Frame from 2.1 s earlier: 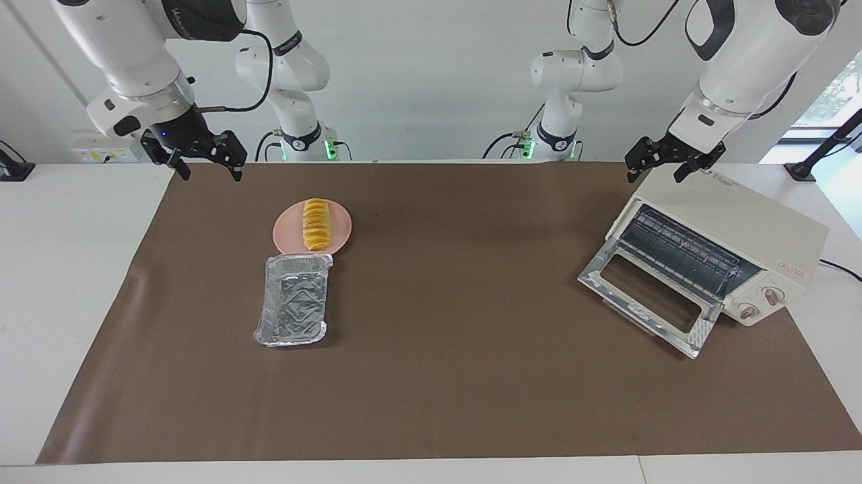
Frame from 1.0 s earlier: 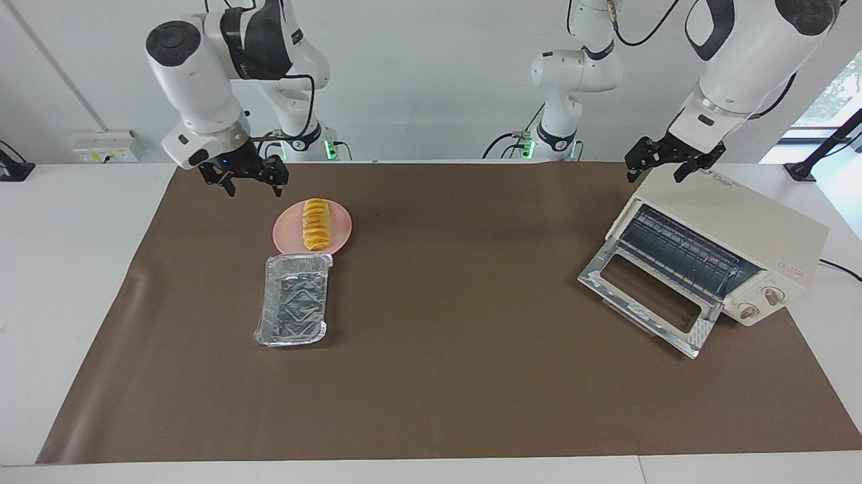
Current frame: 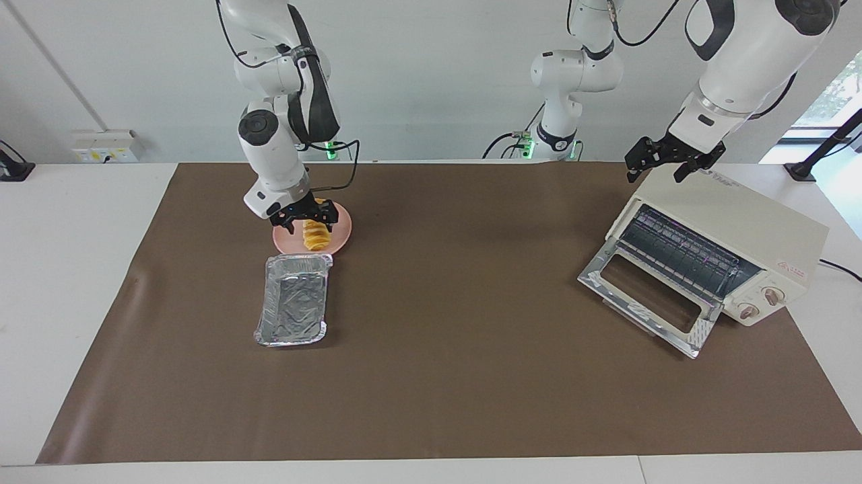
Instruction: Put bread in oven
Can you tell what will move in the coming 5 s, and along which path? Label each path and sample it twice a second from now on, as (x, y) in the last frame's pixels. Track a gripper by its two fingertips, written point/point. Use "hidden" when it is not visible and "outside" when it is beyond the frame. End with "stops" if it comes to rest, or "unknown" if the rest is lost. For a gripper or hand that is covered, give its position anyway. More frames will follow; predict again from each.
yellow ridged bread loaf: (317, 225) (317, 225) (318, 224) (317, 224) (292, 235) (288, 286) (307, 298) (311, 301) (311, 301) (311, 301) (304, 300)
robot's right gripper: (293, 232)/(328, 230) (298, 228)/(332, 227) (306, 229)/(330, 229) (318, 222)/(325, 222) (294, 221)/(299, 221) (286, 289)/(291, 288) (305, 303)/(309, 302) (297, 303)/(318, 302) (264, 300)/(303, 296) (242, 299)/(278, 297) (260, 299)/(271, 298)

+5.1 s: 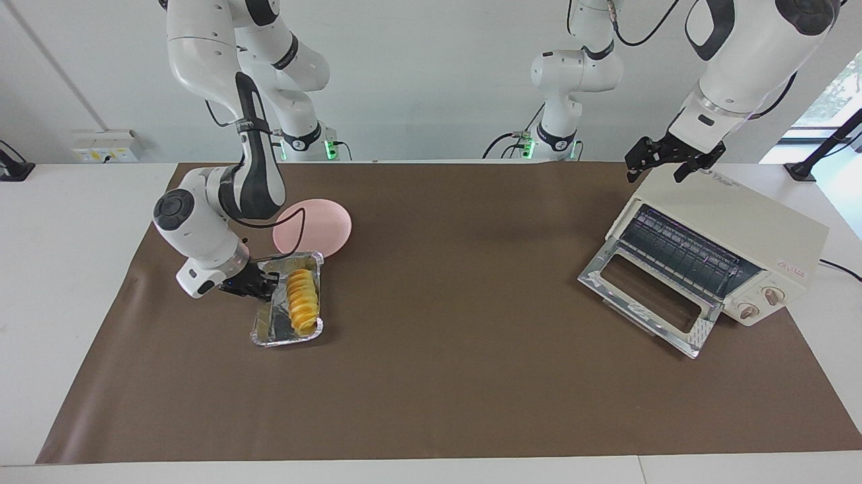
yellow ridged bread loaf: (303, 300) (316, 309) (386, 303) (445, 298) (462, 305) stops
aluminium foil tray: (290, 300) (304, 307) (375, 299) (434, 294) (453, 301) stops
robot's left gripper: (634, 179)/(678, 179) (634, 179)/(678, 179) (634, 179)/(678, 179) (634, 179)/(678, 179) (634, 179)/(678, 179) (630, 179)/(674, 179) (594, 184)/(639, 186) (495, 223)/(538, 224) (425, 253)/(465, 252) (400, 279)/(436, 275) (401, 282)/(429, 278)
robot's right gripper: (263, 299)/(269, 298) (279, 301)/(279, 301) (353, 294)/(354, 294) (413, 289)/(414, 289) (426, 294)/(427, 294) (415, 296)/(428, 296) (352, 279)/(381, 280) (220, 231)/(266, 231) (203, 210)/(250, 211) (204, 200)/(251, 200) (205, 199)/(251, 200)

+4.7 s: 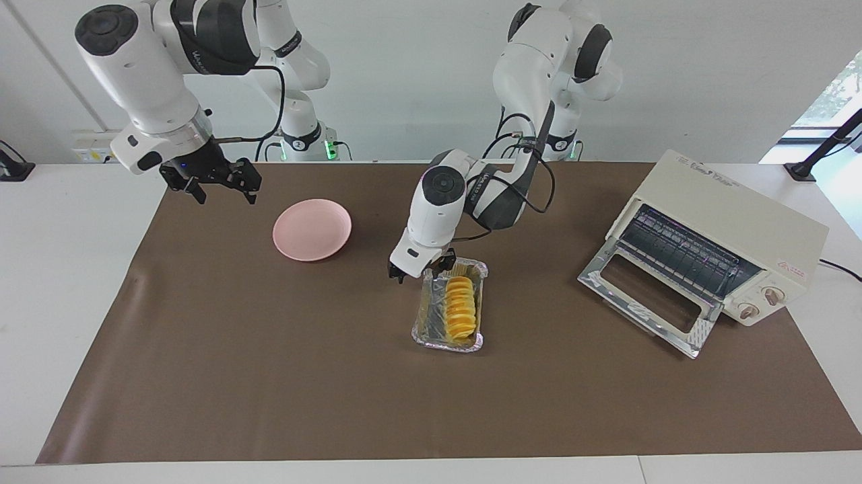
yellow ridged bread loaf: (459, 308) (459, 308) (463, 305) (493, 305) (558, 301) (616, 288) (661, 275) (678, 264) (685, 253) stops
aluminium foil tray: (450, 304) (450, 304) (458, 304) (489, 304) (554, 305) (615, 291) (661, 278) (678, 268) (685, 257) stops
robot's left gripper: (400, 281)/(432, 277) (402, 285)/(428, 281) (421, 290)/(423, 289) (447, 291)/(447, 291) (514, 302)/(514, 302) (592, 300)/(593, 300) (630, 294)/(630, 293) (651, 282)/(651, 281) (658, 272)/(658, 271) (657, 266)/(658, 266) (656, 260)/(656, 260)

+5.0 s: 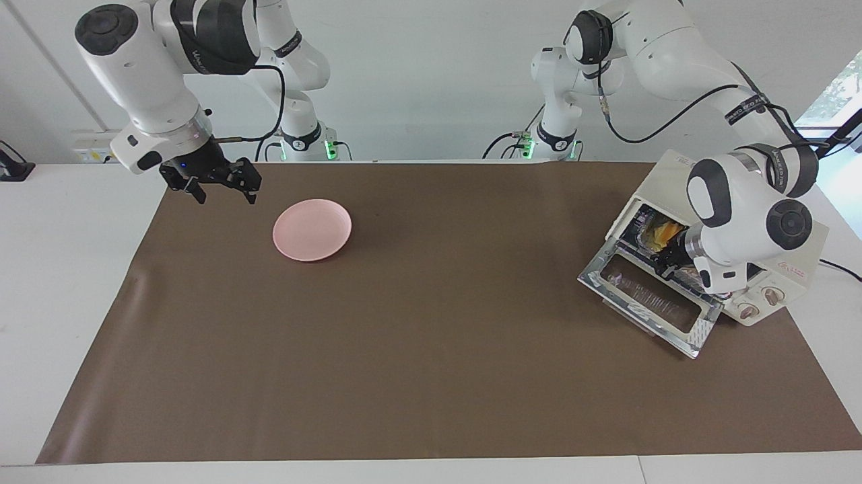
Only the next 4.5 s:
robot's left gripper: (656, 260)/(656, 260) (654, 263)/(660, 255) (654, 280)/(678, 253) (656, 282)/(688, 261) (667, 232)/(707, 221) (671, 167)/(710, 163) (646, 151)/(689, 151) (660, 162)/(704, 165) (651, 166)/(695, 169) (636, 174)/(680, 176)

